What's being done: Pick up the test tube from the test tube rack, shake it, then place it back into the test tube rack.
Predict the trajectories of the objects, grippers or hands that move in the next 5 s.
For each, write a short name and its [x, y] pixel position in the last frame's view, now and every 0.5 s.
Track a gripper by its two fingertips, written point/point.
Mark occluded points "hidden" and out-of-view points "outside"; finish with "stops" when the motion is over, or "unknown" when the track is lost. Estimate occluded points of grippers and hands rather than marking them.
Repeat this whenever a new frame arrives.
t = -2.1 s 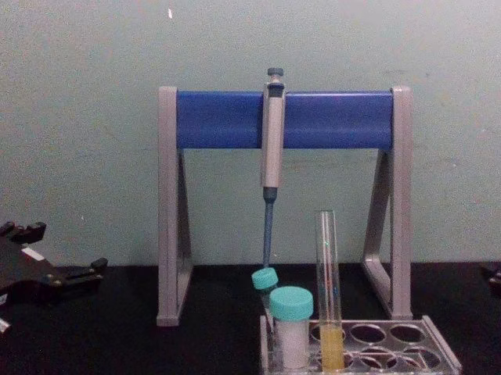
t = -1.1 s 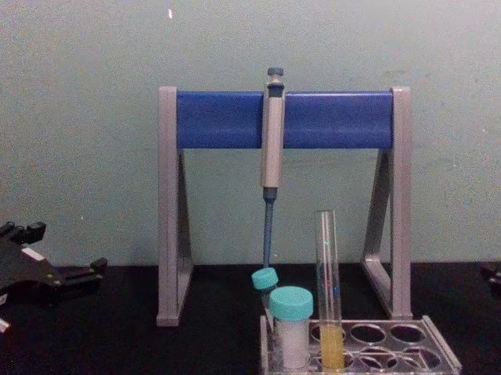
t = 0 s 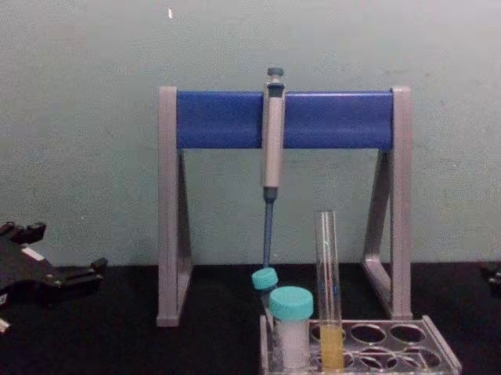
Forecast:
robot's right gripper: [485, 268]/outside [489, 272]/outside [488, 296]/outside [421, 309]/[471, 276] [355, 292]/[401, 267] [312, 280]/[359, 257] [297, 277]/[344, 254] [295, 276]/[343, 252] [300, 274]/[339, 254] [313, 267]/[329, 259] [316, 266]/[328, 260]

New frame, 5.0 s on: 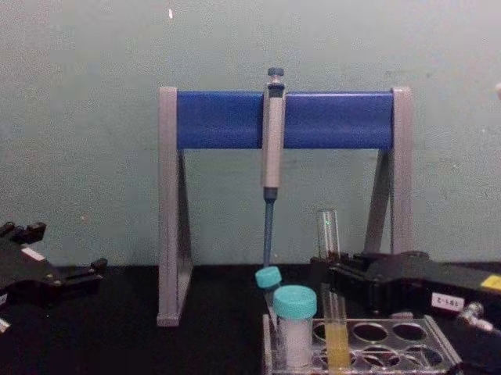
glass test tube with yellow liquid: [335, 309] [337, 296] [344, 276] [351, 234] [359, 187] [368, 190] [363, 199] [358, 208] [364, 185] [382, 183] [392, 189]
robot's right gripper: [316, 266]/[328, 260] [319, 252]/[331, 247] [332, 239]/[344, 233] [342, 180]/[354, 175] [349, 140]/[361, 137] [368, 142]/[381, 138] [401, 169]/[413, 164] [349, 157]/[361, 154] [358, 139]/[371, 136] [367, 136]/[380, 133] [407, 148]/[420, 143]

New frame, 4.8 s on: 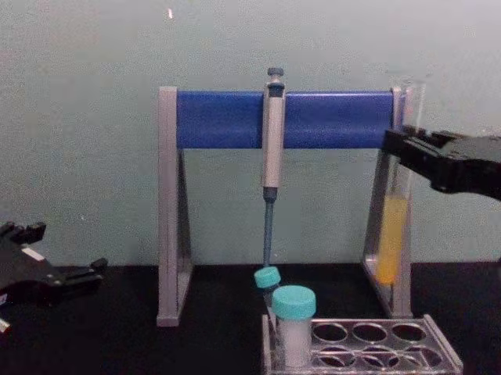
glass test tube with yellow liquid: [398, 183] [383, 199] [367, 201] [372, 185] [391, 182] [421, 204] [391, 228] [364, 195] [369, 193] [374, 192] [376, 194]
robot's right gripper: [390, 137]/[403, 134] [405, 165]/[417, 160] [358, 149]/[370, 146] [366, 138]/[379, 135] [379, 136]/[393, 133] [421, 154]/[435, 150] [375, 179]/[387, 174] [358, 142]/[370, 139] [370, 140]/[382, 138] stops

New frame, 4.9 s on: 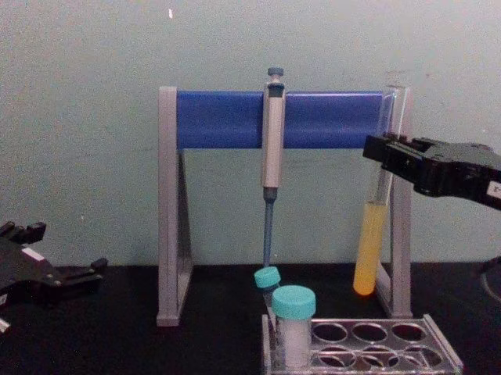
glass test tube with yellow liquid: [378, 191] [367, 207] [355, 224] [351, 238] [346, 251] [344, 271] [343, 291] [342, 303] [341, 312] [341, 312] [331, 310]
robot's right gripper: [371, 143]/[383, 140] [366, 151]/[377, 148] [345, 171]/[355, 166] [339, 190]/[350, 184] [333, 199]/[344, 192] [330, 220]/[341, 213] [329, 245]/[340, 237] [328, 263]/[339, 256] [328, 271]/[340, 264] [329, 272]/[340, 265] [317, 278]/[346, 260]

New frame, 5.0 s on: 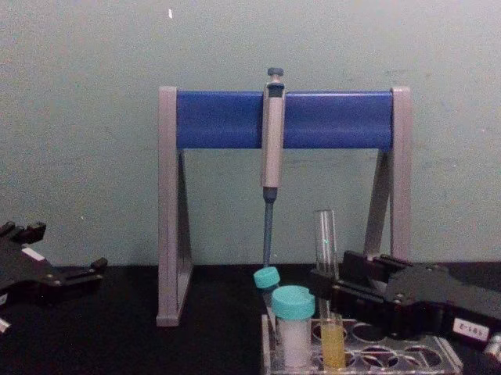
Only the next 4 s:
robot's right gripper: [317, 278]/[346, 260] [309, 284]/[355, 255] [322, 232]/[371, 204] [423, 158]/[486, 141] [460, 271]/outside [454, 331]/outside stops

